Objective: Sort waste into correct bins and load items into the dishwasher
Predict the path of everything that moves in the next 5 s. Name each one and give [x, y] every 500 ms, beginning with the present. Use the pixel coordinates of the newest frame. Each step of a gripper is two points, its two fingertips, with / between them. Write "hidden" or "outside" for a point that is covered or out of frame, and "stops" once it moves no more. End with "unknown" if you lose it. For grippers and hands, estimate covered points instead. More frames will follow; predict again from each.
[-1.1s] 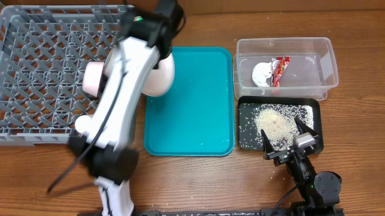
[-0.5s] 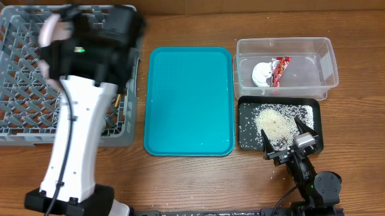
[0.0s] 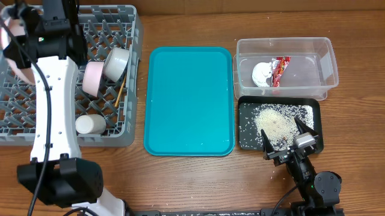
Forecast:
pink plate: [19, 52] hidden hidden hidden [61, 74] stops
robot's left gripper: [5, 56]/[5, 56] [34, 55]/[35, 56] [32, 57]/[53, 62] [66, 63]/[107, 61] [142, 76]/[174, 79] [103, 44]/[149, 64] [104, 107]/[145, 120] [120, 119]/[154, 128] [128, 125]/[158, 132] stops

